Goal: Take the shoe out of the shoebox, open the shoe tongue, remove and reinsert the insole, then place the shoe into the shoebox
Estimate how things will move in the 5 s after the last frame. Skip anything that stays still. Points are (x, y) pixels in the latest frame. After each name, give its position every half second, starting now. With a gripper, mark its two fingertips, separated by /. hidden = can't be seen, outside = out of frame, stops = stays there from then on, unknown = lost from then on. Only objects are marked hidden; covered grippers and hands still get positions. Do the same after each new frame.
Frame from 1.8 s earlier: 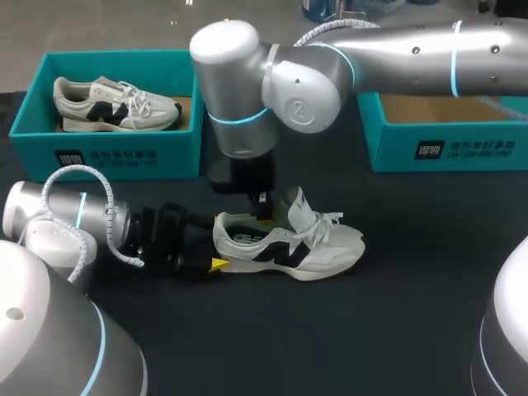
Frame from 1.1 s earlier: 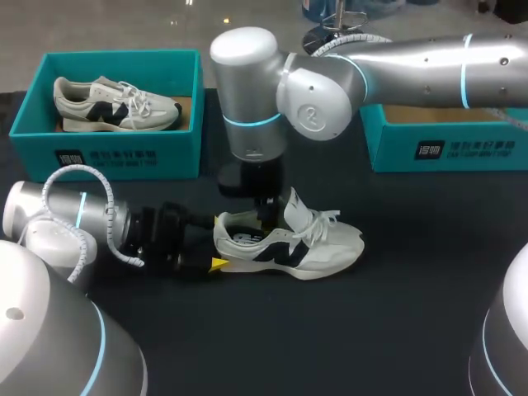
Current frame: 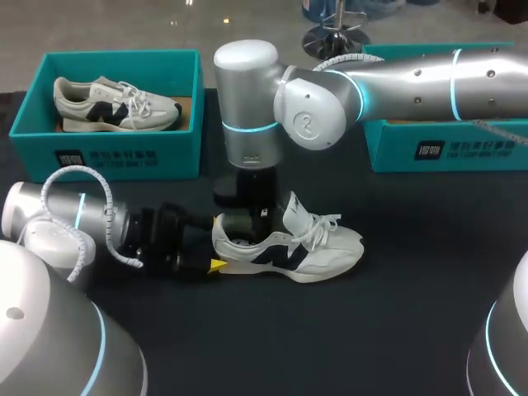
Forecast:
black and blue insole: (287, 248) (287, 249) (287, 247) (285, 240) (279, 231) (272, 226) (264, 221) (262, 218) (262, 218) (262, 218) (254, 202)
robot's right gripper: (264, 251)/(265, 247) (264, 249)/(264, 249) (267, 242)/(267, 241) (277, 225)/(278, 224) (264, 207)/(264, 206) (245, 190)/(245, 190) (241, 208)/(240, 193) (261, 208)/(260, 188) (253, 213)/(251, 194) (242, 216)/(240, 205) (242, 209)/(241, 208)

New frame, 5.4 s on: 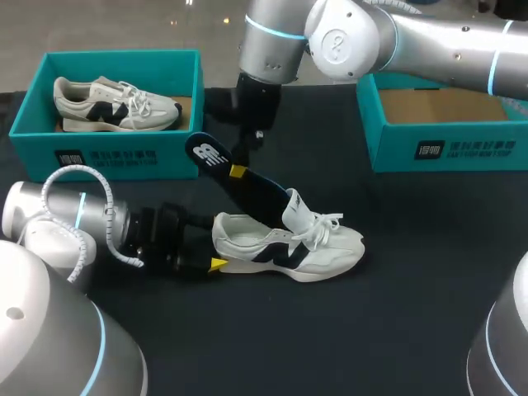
black and blue insole: (246, 186) (252, 156) (252, 134) (250, 93) (254, 70) (257, 74) (268, 76) (270, 80) (270, 84) stops
robot's left gripper: (227, 234)/(226, 263) (227, 234)/(226, 263) (227, 234)/(226, 263) (227, 234)/(226, 263) (227, 234)/(226, 263) (227, 234)/(226, 263) (227, 234)/(226, 263) (227, 234)/(226, 263) (228, 232)/(226, 265) (216, 230)/(211, 270) (204, 211)/(192, 251)
robot's right gripper: (234, 178)/(234, 177) (243, 120)/(243, 119) (241, 120)/(241, 119) (223, 68)/(224, 68) (247, 48)/(247, 47) (250, 51)/(250, 50) (264, 46)/(264, 47) (267, 49)/(267, 49) stops

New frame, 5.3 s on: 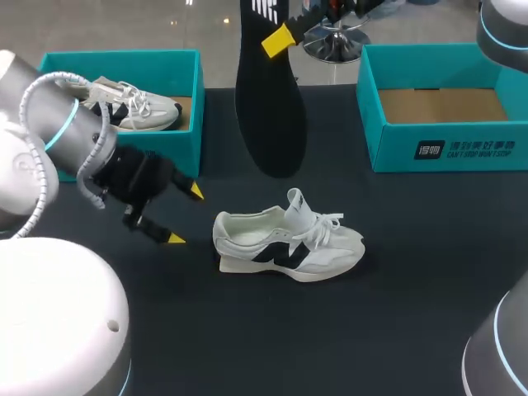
white sneaker with black logo: (289, 243) (289, 243) (289, 243) (289, 243) (289, 243) (289, 243) (287, 244) (279, 250) (265, 260) (255, 269) (262, 273)
black and blue insole: (270, 86) (275, 83) (279, 83) stops
robot's left gripper: (198, 202)/(182, 241) (198, 198)/(182, 235) (199, 198)/(183, 236) (208, 192)/(193, 231) (243, 191)/(231, 228) (258, 209)/(248, 236) (254, 226)/(253, 228) (262, 211)/(260, 213) (259, 209)/(257, 210) (273, 230)/(271, 230) (278, 233)/(275, 233)
robot's right gripper: (266, 51)/(266, 51) (270, 47)/(271, 47) (279, 48)/(279, 48) (283, 50)/(283, 50) (283, 50)/(283, 50) (283, 51)/(283, 51) (283, 51)/(283, 51) (283, 51)/(283, 51) (279, 42)/(279, 42) stops

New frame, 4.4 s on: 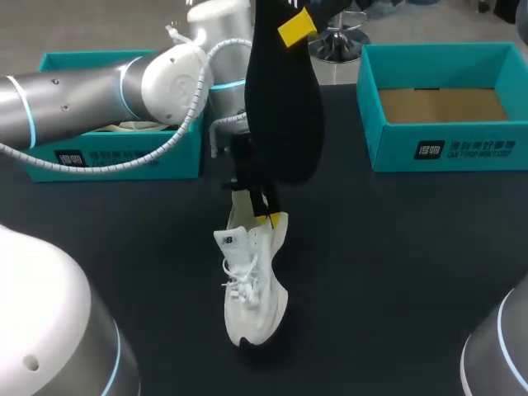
white sneaker with black logo: (253, 268) (260, 273) (268, 273) stops
black and blue insole: (283, 82) (282, 83) (282, 83) (282, 83) (282, 83) (282, 83) (282, 83) (283, 84) (285, 85) (307, 90) (319, 98)
robot's left gripper: (272, 227)/(269, 228) (278, 232)/(276, 233) (292, 229)/(274, 233) (297, 162)/(261, 189) (259, 142)/(233, 180) (249, 128)/(244, 175) (238, 119)/(255, 159) (259, 104)/(268, 140) (262, 107)/(264, 142) stops
robot's right gripper: (283, 40)/(284, 40) (282, 41)/(282, 41) (282, 42)/(282, 42) (282, 42)/(282, 42) (282, 41)/(282, 41) (282, 41)/(282, 41) (282, 41)/(282, 41) (282, 41)/(282, 41) (282, 41)/(282, 41) (308, 58)/(308, 58) (334, 76)/(334, 77)

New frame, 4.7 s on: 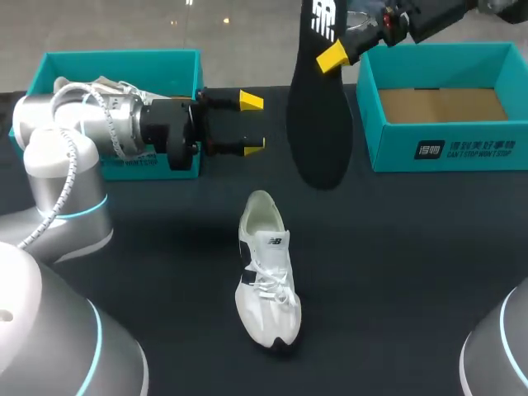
black and blue insole: (320, 95) (318, 100) (306, 103) (279, 106) (263, 109) (263, 111) (261, 124) (259, 135) (262, 143) (266, 144) (268, 146)
robot's left gripper: (261, 106)/(263, 141) (261, 106)/(263, 141) (262, 106)/(263, 141) (264, 103)/(267, 137) (264, 104)/(266, 127) (262, 114)/(263, 116) (259, 122)/(259, 124) (260, 133)/(259, 135) (263, 139)/(263, 142) (269, 141)/(269, 144) (269, 141)/(269, 144)
robot's right gripper: (321, 67)/(321, 68) (330, 78)/(331, 78) (304, 78)/(305, 79) (275, 84)/(275, 84) (259, 87)/(260, 88) (259, 89)/(260, 90) (270, 72)/(279, 81) (268, 49)/(293, 51) (265, 53)/(304, 42) (267, 62)/(310, 45) (265, 61)/(308, 44)

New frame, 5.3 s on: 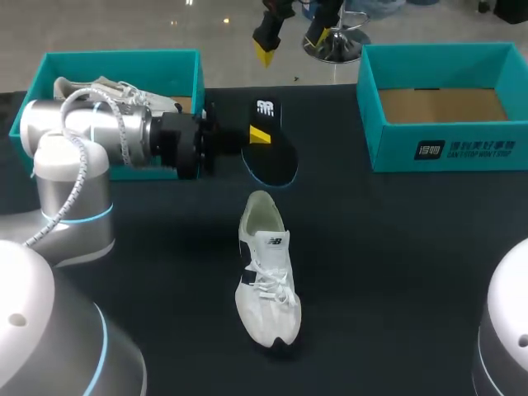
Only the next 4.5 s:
black and blue insole: (269, 145) (271, 153) (270, 158) (270, 161) (266, 160) (258, 151) (253, 145) (255, 140) (257, 132) (259, 124)
robot's left gripper: (269, 141)/(269, 144) (276, 155)/(275, 159) (270, 156)/(270, 159) (270, 159)/(270, 162) (273, 168)/(272, 171) (255, 160)/(255, 162) (251, 140)/(250, 140) (255, 141)/(254, 141) (253, 127)/(253, 127) (259, 112)/(259, 111)

